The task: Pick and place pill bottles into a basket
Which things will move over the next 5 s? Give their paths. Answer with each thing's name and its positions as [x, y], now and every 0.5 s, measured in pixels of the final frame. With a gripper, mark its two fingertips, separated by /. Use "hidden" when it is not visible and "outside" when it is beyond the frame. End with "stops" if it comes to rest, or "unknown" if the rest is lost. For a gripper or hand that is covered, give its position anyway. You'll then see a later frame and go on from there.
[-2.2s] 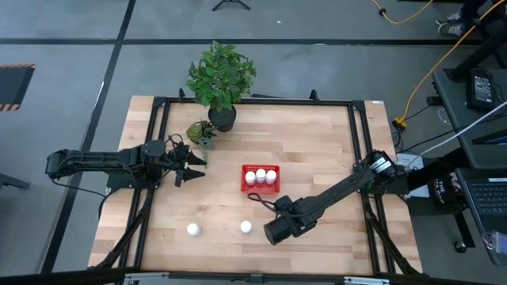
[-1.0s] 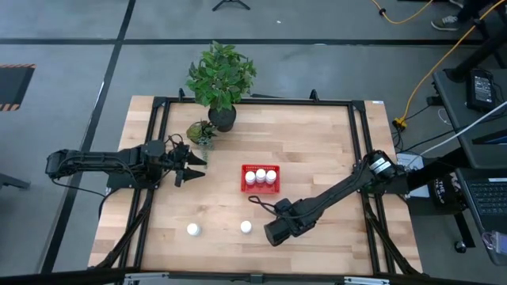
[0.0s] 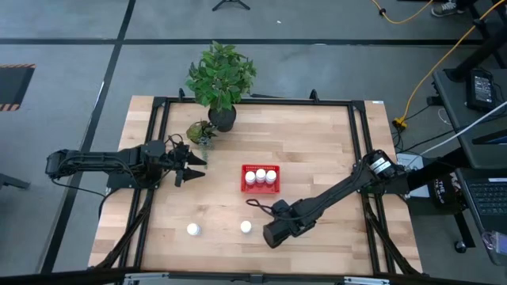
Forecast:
robot's right gripper: [281, 233]/[288, 228] [274, 207]/[280, 201] [270, 190]/[276, 183] [269, 191]/[275, 184] [269, 189]/[274, 182] [269, 187]/[275, 181] [270, 189]/[275, 183] [270, 193]/[276, 186] [264, 193]/[273, 183] [254, 180]/[261, 168] [235, 224]/[234, 208]

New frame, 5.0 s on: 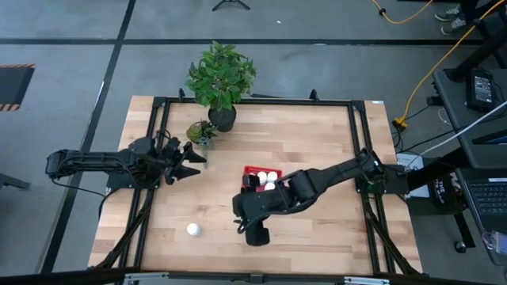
robot's right gripper: [235, 224]/[234, 208] [234, 222]/[235, 207] [231, 217]/[239, 203] [235, 222]/[246, 211] [240, 227]/[251, 217] [240, 232]/[250, 221] [239, 233]/[249, 222] [240, 233]/[249, 224] [241, 232]/[247, 226] [248, 211]/[254, 204] [252, 192]/[257, 185]

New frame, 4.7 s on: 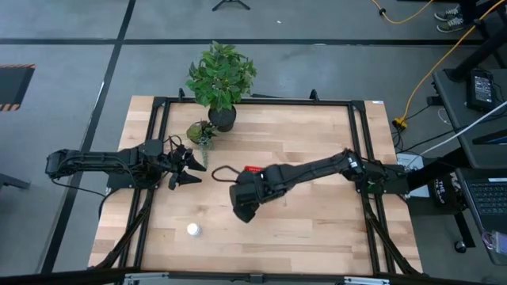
robot's left gripper: [207, 171]/[203, 180] [207, 170]/[203, 179] [207, 167]/[204, 177] [207, 167]/[204, 177] [207, 168]/[204, 177] [207, 168]/[204, 177] [207, 168]/[204, 177] [194, 174]/[180, 182] [189, 158]/[175, 171] [214, 149]/[210, 163] [227, 142]/[226, 155]
robot's right gripper: [250, 201]/[255, 194] [256, 188]/[261, 181] [257, 190]/[262, 183] [258, 193]/[262, 186] [257, 198]/[261, 191] [257, 201]/[265, 191] [250, 191]/[259, 180] [245, 169]/[254, 158] [296, 143]/[303, 131] [348, 130]/[352, 119] [348, 140]/[349, 130]

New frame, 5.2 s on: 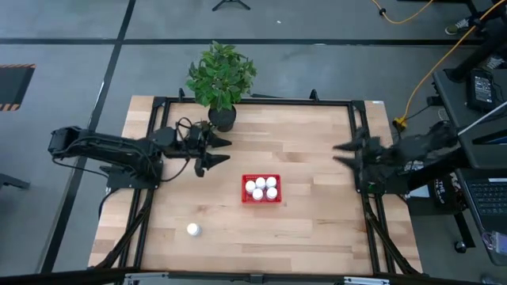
robot's left gripper: [232, 143]/[230, 155] [237, 151]/[235, 164] [236, 148]/[236, 160] [236, 148]/[236, 161] [236, 148]/[236, 161] [236, 147]/[236, 160] [236, 149]/[236, 162] [233, 165]/[232, 177] [207, 193]/[201, 206] [194, 205]/[185, 221] [197, 218]/[186, 238]
robot's right gripper: [333, 157]/[333, 148] [320, 186]/[316, 178] [315, 182]/[312, 173] [314, 183]/[312, 174] [314, 182]/[312, 173] [323, 166]/[322, 156] [320, 170]/[318, 161] stops

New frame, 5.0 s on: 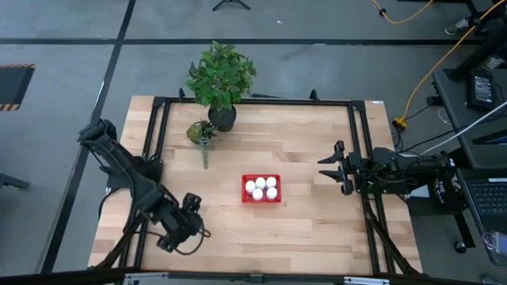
white pill bottle: hidden hidden hidden hidden hidden hidden hidden hidden [225, 222] [237, 206] [245, 197]
robot's left gripper: [197, 218]/[186, 238] [195, 218]/[185, 237] [198, 220]/[188, 238] [200, 221]/[190, 239] [202, 218]/[195, 234] [200, 221]/[194, 235] [199, 224]/[195, 235] [204, 229]/[200, 237] [231, 218]/[227, 227] [244, 195]/[240, 203] [248, 191]/[243, 199]

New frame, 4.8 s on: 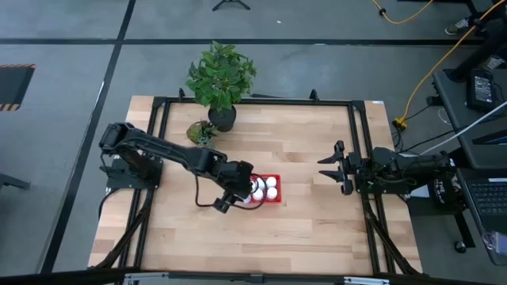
robot's left gripper: [247, 192]/[243, 199] [250, 193]/[245, 200] [251, 189]/[247, 196] [252, 187]/[247, 195] [247, 188]/[243, 196] [248, 190]/[243, 197] [250, 188]/[245, 200] [254, 181]/[248, 195] [217, 124]/[218, 140] [203, 142]/[204, 153] [203, 149]/[203, 162]

